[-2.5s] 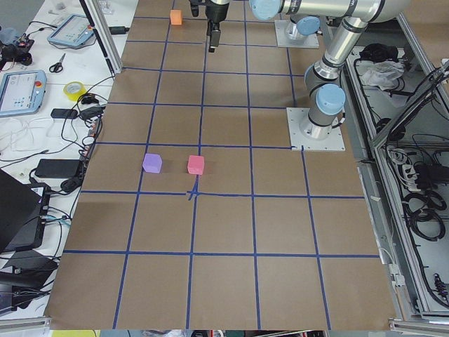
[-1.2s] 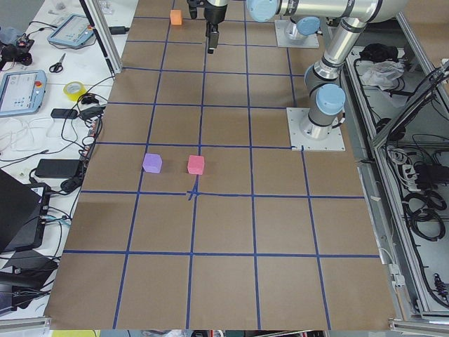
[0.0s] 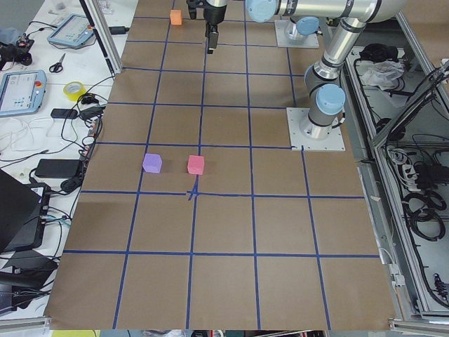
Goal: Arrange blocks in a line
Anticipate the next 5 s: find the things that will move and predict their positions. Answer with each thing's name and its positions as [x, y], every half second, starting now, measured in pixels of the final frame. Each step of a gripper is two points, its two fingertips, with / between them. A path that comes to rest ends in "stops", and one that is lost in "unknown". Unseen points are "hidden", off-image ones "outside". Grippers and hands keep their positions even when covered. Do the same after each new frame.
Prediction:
orange block: [176, 17] [176, 17] [176, 17] [176, 17] [176, 17] [176, 17] [176, 17] [176, 17] [174, 15] [174, 22] [176, 40]
robot's right gripper: outside outside outside [188, 7]/outside [184, 13]/[183, 4] [180, 17]/[180, 8] [178, 21]/[178, 14] [178, 23]/[178, 17] [175, 18]/[174, 13] [174, 24]/[174, 19] [176, 45]/[177, 40]

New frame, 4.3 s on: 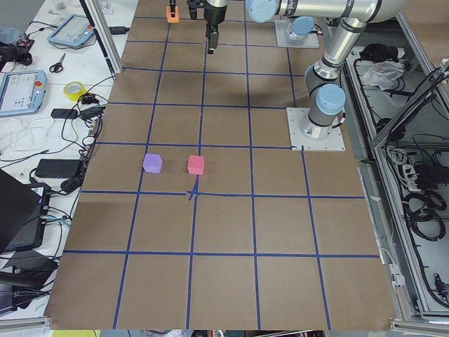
orange block: [173, 14] [175, 32] [177, 50] [179, 61] [180, 66] [181, 71] stops
robot's right gripper: [174, 19]/[174, 14] [174, 34]/[175, 29] [177, 55]/[179, 50] [182, 69]/[183, 63] [183, 76]/[184, 70] [182, 75]/[183, 65] [178, 57]/[181, 47] [180, 19]/[183, 10] outside outside outside

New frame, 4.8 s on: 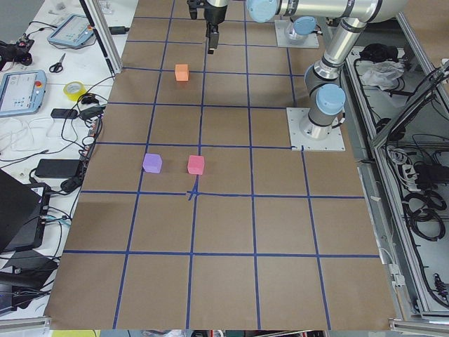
orange block: [182, 72] [182, 72] [182, 72] [182, 72] [182, 72] [182, 72] [182, 72] [181, 73] [180, 74] [166, 97] [156, 121]
robot's left gripper: [209, 55]/[207, 39] [205, 50]/[203, 34] [189, 38]/[189, 21] [184, 43]/[184, 28] [184, 59]/[185, 47] [180, 68]/[182, 56] [180, 71]/[182, 60] [179, 76]/[181, 64] [182, 80]/[182, 72] [166, 92]/[166, 84] [157, 134]/[157, 125]

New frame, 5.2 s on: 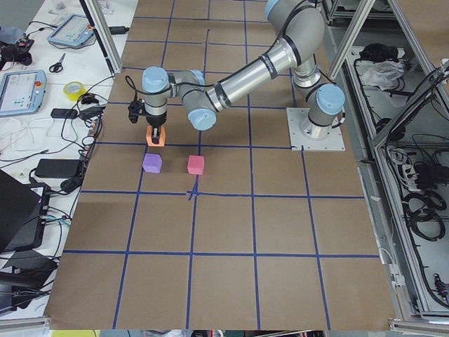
orange block: [156, 136] [162, 145] [169, 155] [176, 165] [177, 166] [175, 165] stops
robot's left gripper: [158, 153]/[159, 143] [165, 167]/[167, 157] [175, 171]/[177, 160] [177, 172]/[178, 161] [178, 171]/[178, 161] [177, 171]/[178, 160] [174, 168]/[175, 158] stops

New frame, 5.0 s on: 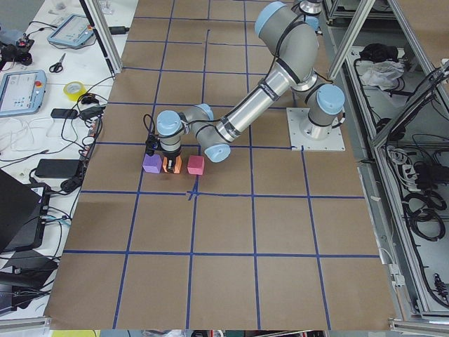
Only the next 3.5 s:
robot's left gripper: [172, 170]/[174, 160] [172, 171]/[174, 161] [171, 170]/[174, 154] [178, 148]/[182, 131] [201, 86]/[204, 70] [213, 52]/[214, 37] [215, 47]/[217, 34] [215, 46]/[216, 32]

